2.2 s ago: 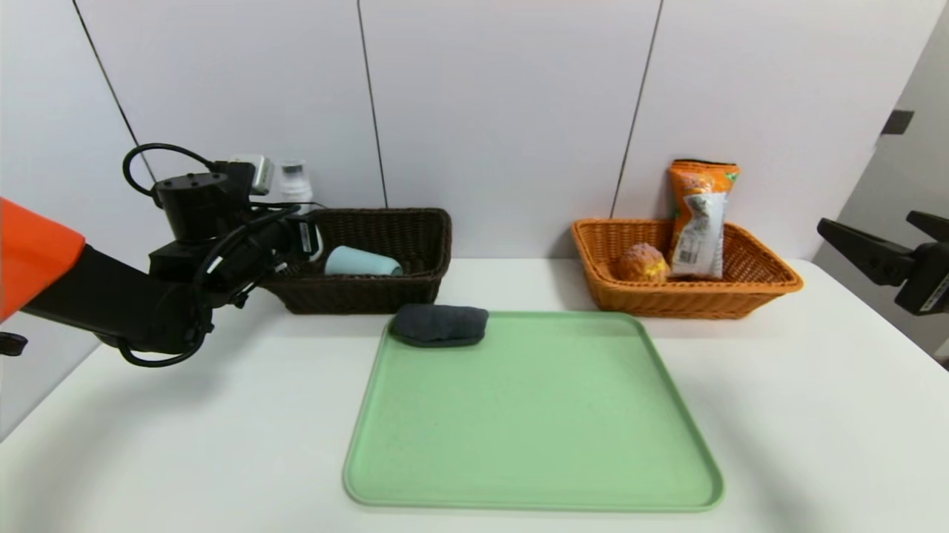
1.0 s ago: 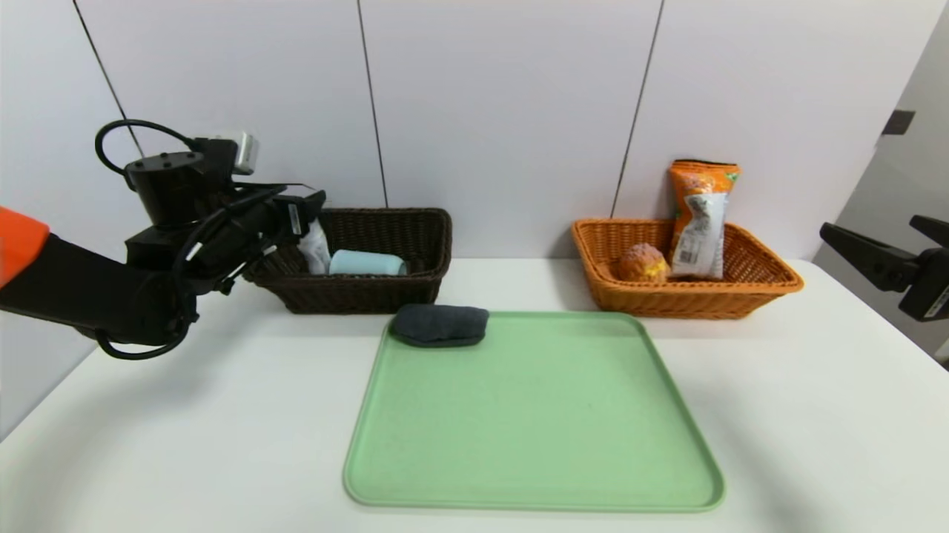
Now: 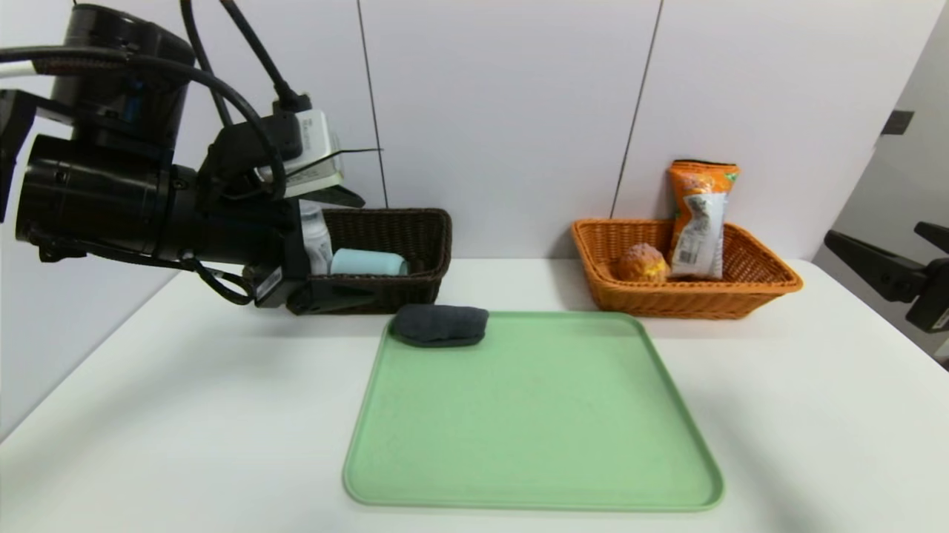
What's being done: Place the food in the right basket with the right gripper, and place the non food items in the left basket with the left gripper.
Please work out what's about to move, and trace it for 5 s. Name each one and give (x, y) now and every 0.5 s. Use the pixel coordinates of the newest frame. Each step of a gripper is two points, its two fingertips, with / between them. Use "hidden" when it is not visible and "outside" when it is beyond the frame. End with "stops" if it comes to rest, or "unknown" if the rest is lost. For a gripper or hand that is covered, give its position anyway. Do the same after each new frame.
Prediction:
white bottle: (314, 244) hidden hidden hidden (314, 244) (311, 244) (303, 245) (296, 246) stops
dark gray rolled towel: (439, 324) (439, 324) (439, 324) (439, 324) (439, 324) (439, 324) (439, 324) (439, 324) (440, 326) (442, 331) (457, 295)
light blue cup: (369, 264) (369, 264) hidden hidden hidden (364, 265) (357, 266) stops
dark brown wicker basket: (350, 261) (350, 261) (350, 261) (350, 261) (350, 261) (346, 261) (339, 261) (333, 262) stops
robot's left gripper: (357, 206)/(377, 288) (400, 265)/(398, 350) (434, 273)/(435, 346) (448, 290)/(450, 357) (455, 303)/(457, 366) (460, 298)/(463, 358) (456, 295)/(460, 353) (457, 299)/(461, 357) (461, 311)/(464, 371) (461, 329)/(462, 358) (474, 314)/(475, 321)
robot's right gripper: (843, 230)/(935, 227) (847, 249)/(938, 246) (843, 256)/(933, 254) (842, 259)/(930, 257) (841, 266)/(930, 264) (838, 275)/(925, 271) (844, 273)/(930, 269) (845, 274)/(930, 271) (842, 280)/(927, 276) stops

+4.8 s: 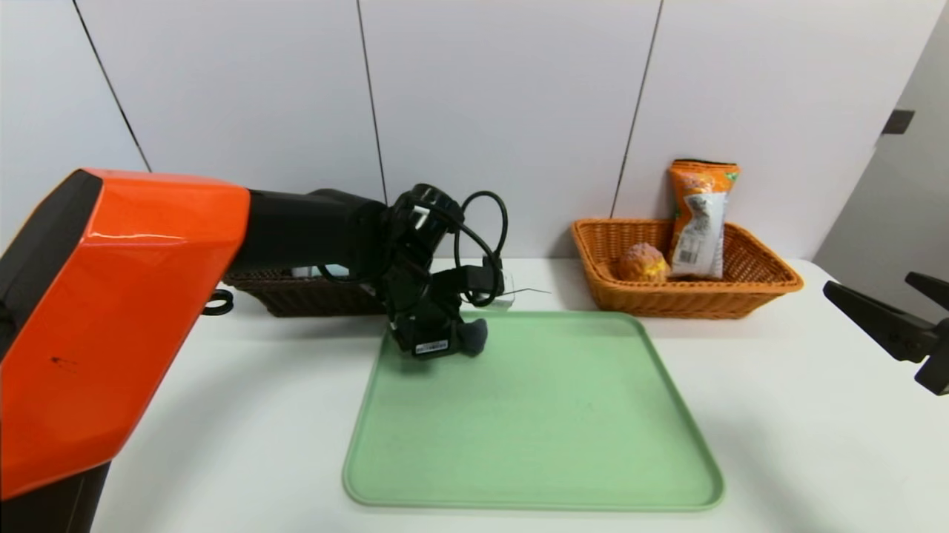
dark gray rolled towel: (442, 332) (473, 239) (400, 145) (385, 170) (370, 196) (358, 216) (363, 217) stops
robot's left gripper: (464, 334)/(464, 342) (494, 233)/(497, 240) (416, 125)/(424, 128) (336, 170)/(343, 170) (354, 195)/(361, 195) (346, 193)/(376, 192) (336, 184)/(384, 182) (285, 151)/(349, 146) (155, 229)/(246, 217) outside/(117, 326) outside/(34, 424)
robot's right gripper: (841, 281)/(925, 277) (836, 296)/(919, 290) (841, 294)/(926, 288) (842, 293)/(927, 288) (843, 297)/(927, 291) (842, 297)/(926, 292) (842, 298)/(926, 292) (850, 278)/(935, 274) (920, 279)/outside outside outside

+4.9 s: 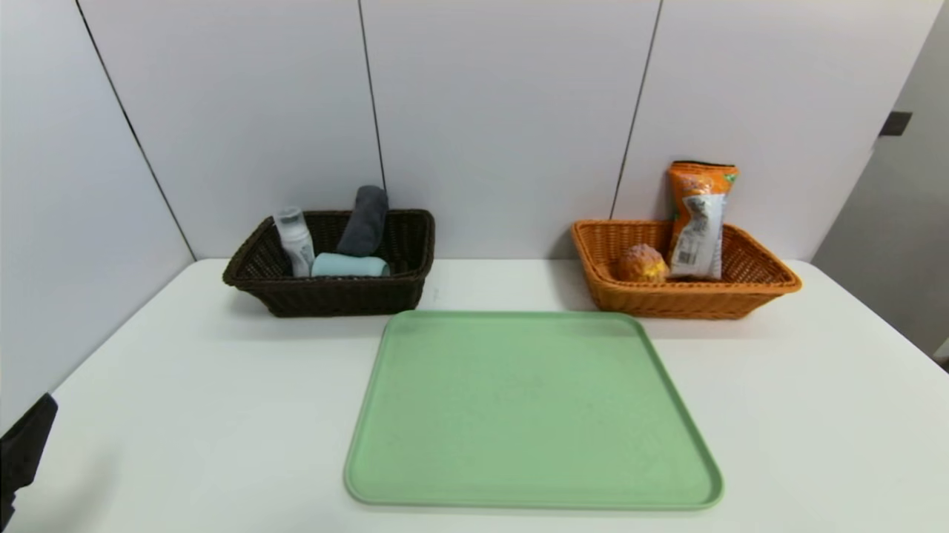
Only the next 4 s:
robot's left gripper: outside/(54, 397) outside/(10, 515) outside outside outside outside outside stops

